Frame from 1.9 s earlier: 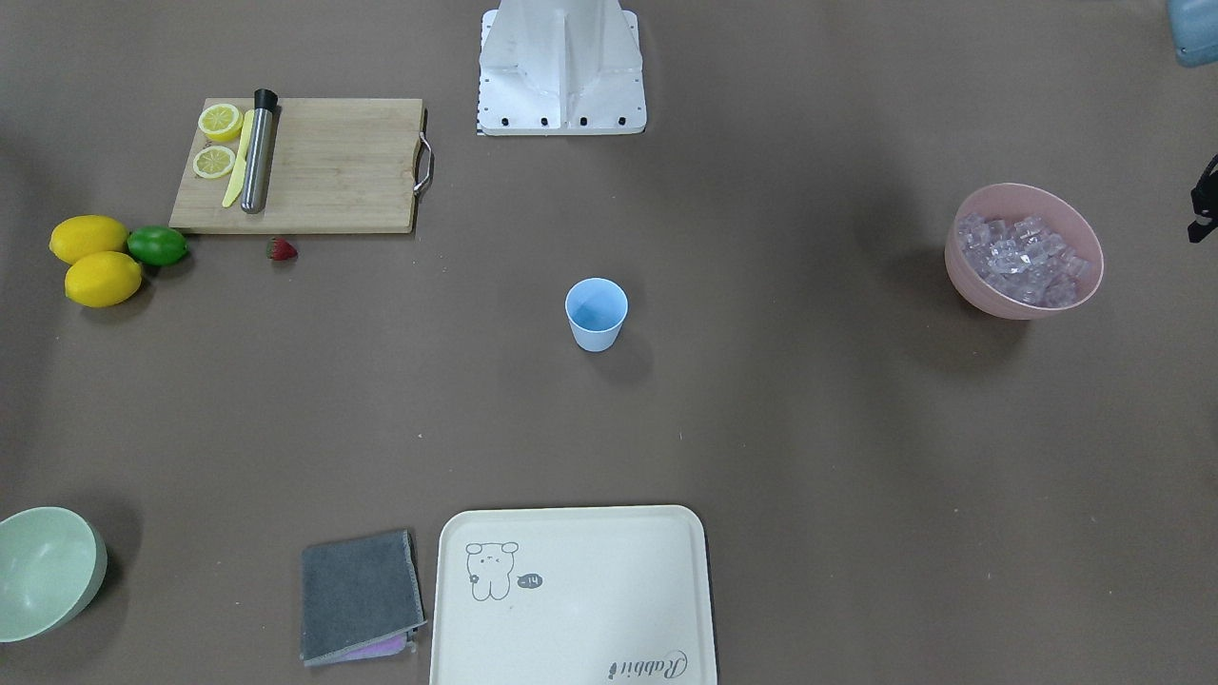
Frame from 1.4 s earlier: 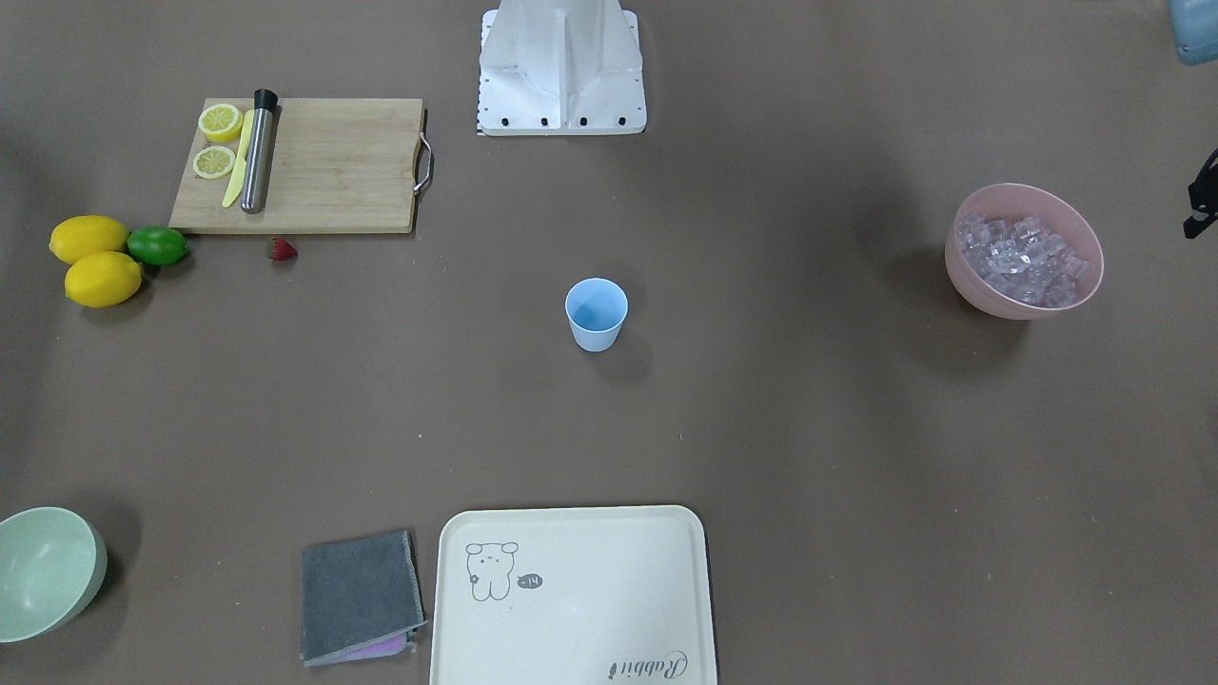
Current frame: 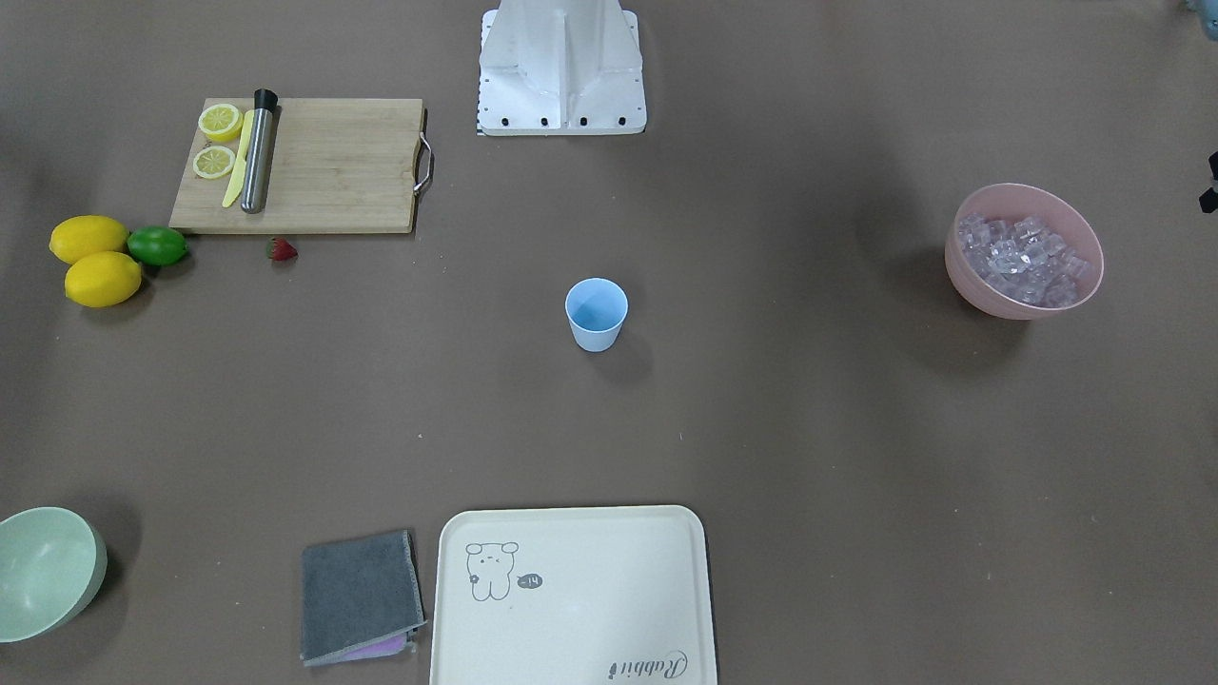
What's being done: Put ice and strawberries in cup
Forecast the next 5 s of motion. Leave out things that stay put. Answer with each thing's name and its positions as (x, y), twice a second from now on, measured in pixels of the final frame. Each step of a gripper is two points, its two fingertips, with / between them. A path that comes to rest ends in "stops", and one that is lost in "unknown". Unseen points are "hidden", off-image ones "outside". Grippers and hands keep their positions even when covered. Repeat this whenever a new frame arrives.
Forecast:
robot's left gripper: outside/(1207, 206) outside/(1206, 203) outside/(1200, 199) outside/(1186, 200) outside/(1145, 203) (1117, 258)/(1056, 221) (1078, 264)/(1028, 228) (1062, 266)/(1020, 233) (1058, 268)/(1020, 237) stops

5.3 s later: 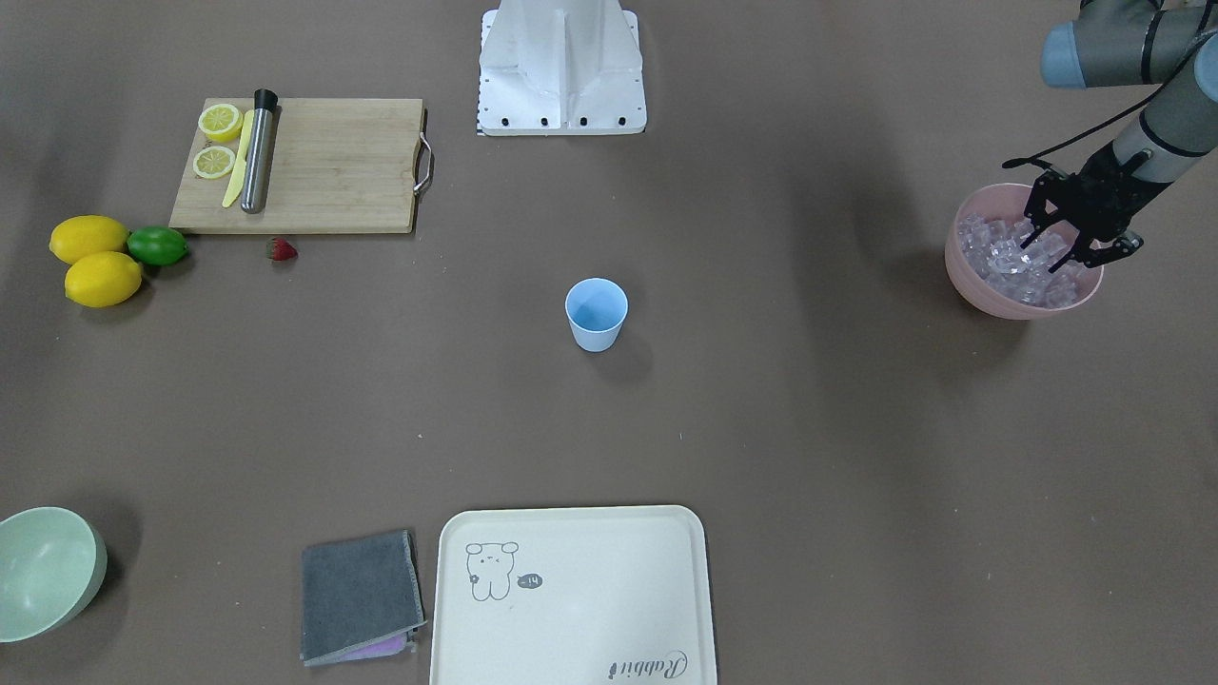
clear ice cube: (1037, 259) (1042, 259) (1047, 259) (1057, 260) (1036, 261) (877, 260) (720, 259) (640, 276) (594, 285) hidden hidden
robot's left gripper: (1052, 270)/(1025, 248) (1046, 266)/(1030, 253) (1048, 264)/(1033, 252) (1077, 261)/(1061, 250) (1077, 266)/(1058, 255) (929, 278)/(911, 270) (731, 263)/(713, 258) (611, 274)/(593, 271) (604, 295)/(585, 292) (636, 295)/(573, 283) (766, 310)/(700, 285)

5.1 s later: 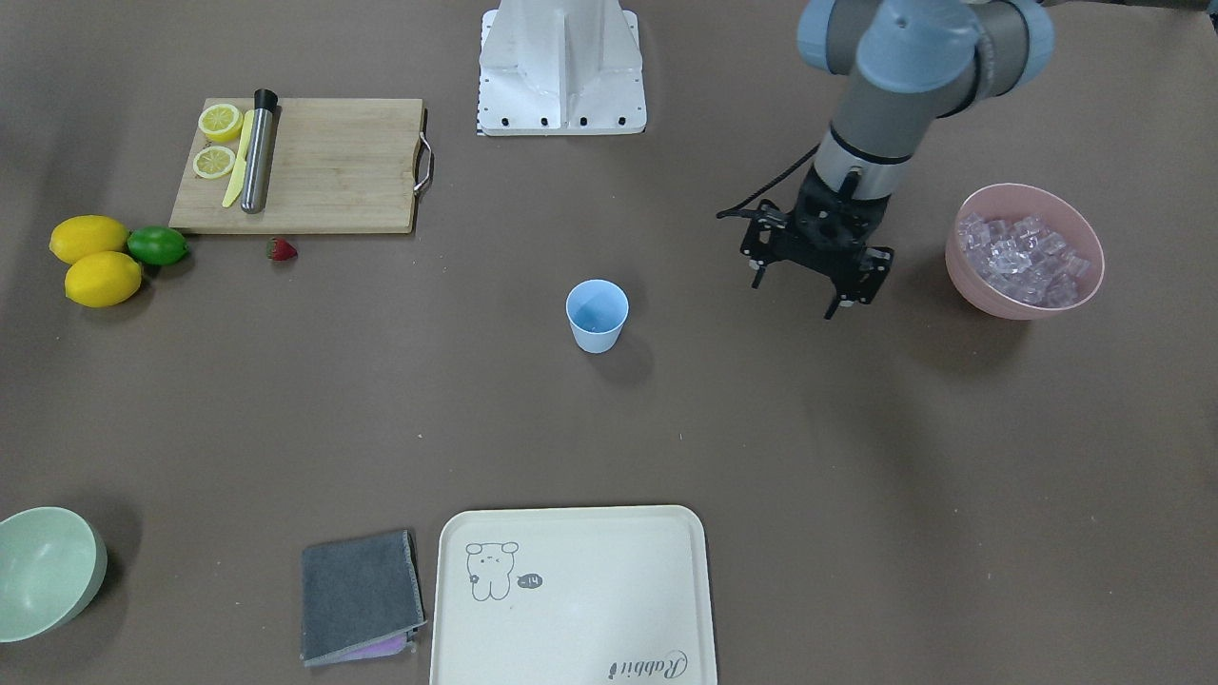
robot's left gripper: (818, 316)/(752, 288) (986, 306)/(921, 271) (1071, 272)/(1013, 238) (1109, 272)/(1057, 239) (1117, 278)/(1067, 246) (1106, 274)/(1059, 241) (1095, 269)/(1050, 236) (1087, 264)/(1043, 231) (1078, 257)/(1038, 226) stops

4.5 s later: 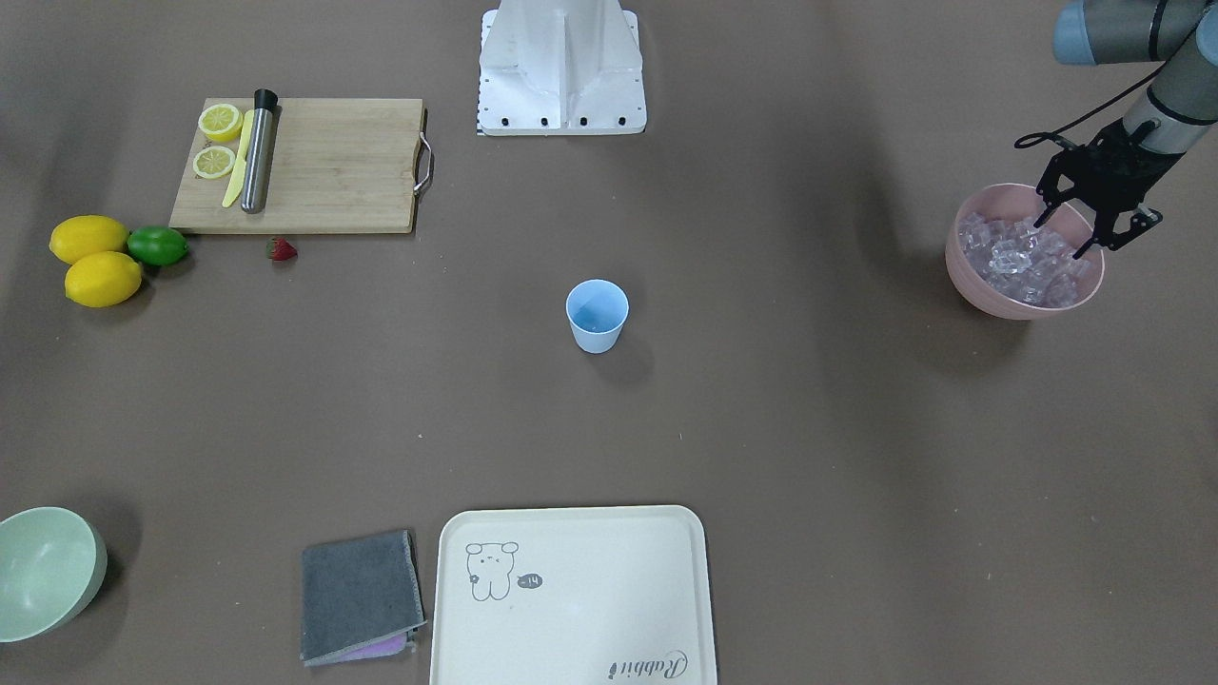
clear ice cube: (1052, 244) (1052, 244) (1051, 244) (1050, 242) (1047, 237) (1002, 242) (894, 262) (757, 266) (636, 267) (597, 288) (600, 312)
robot's left gripper: (1076, 256)/(1039, 227) (1075, 256)/(1041, 229) (1069, 255)/(1042, 234) (1057, 250)/(1045, 240) (1051, 247)/(1039, 236) (1052, 242)/(1039, 231) (962, 273)/(947, 262) (746, 269)/(729, 260) (642, 274)/(625, 267) (600, 295)/(584, 288) (607, 305)/(574, 291)

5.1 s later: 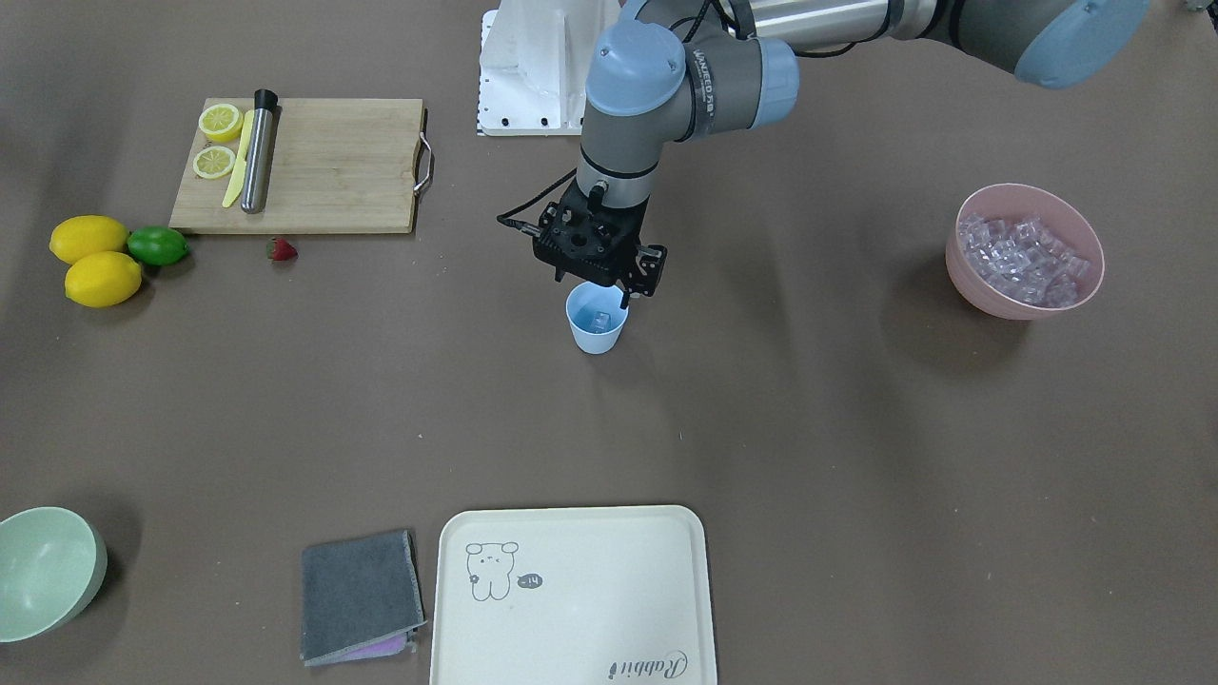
robot's left gripper: (620, 308)/(564, 284) (704, 331)/(636, 306) (860, 313)/(785, 290) (1001, 257)/(927, 238) (1092, 237)/(1022, 220) (1094, 239)/(1029, 225) (1071, 242)/(1012, 228) (1059, 240)/(1003, 225) (1060, 240)/(1006, 225) stops

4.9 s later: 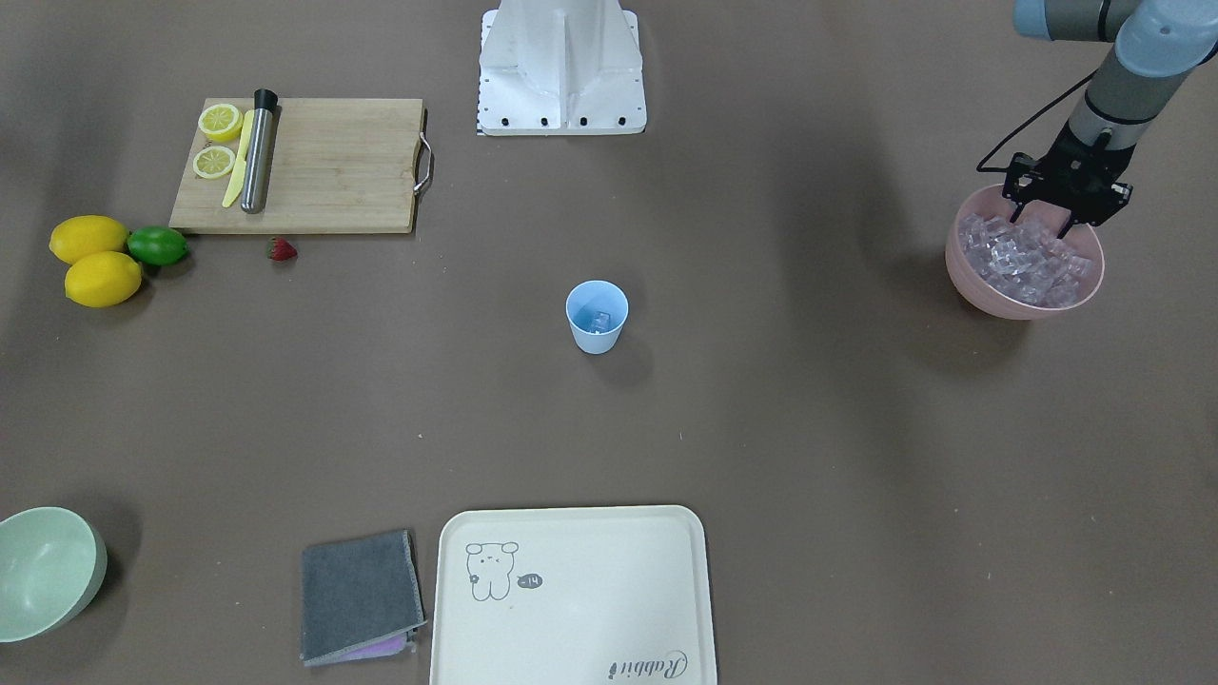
robot's left gripper: (1058, 235)/(1014, 221) (1053, 237)/(1013, 221) (1062, 245)/(1021, 228) (1059, 247)/(1019, 230) (1057, 250)/(1017, 232) (1053, 249)/(1013, 232) (1050, 249)/(1011, 232) (1039, 247)/(1009, 234) (1027, 241)/(1023, 239) (1024, 240)/(1024, 239) (1039, 242)/(1022, 234)

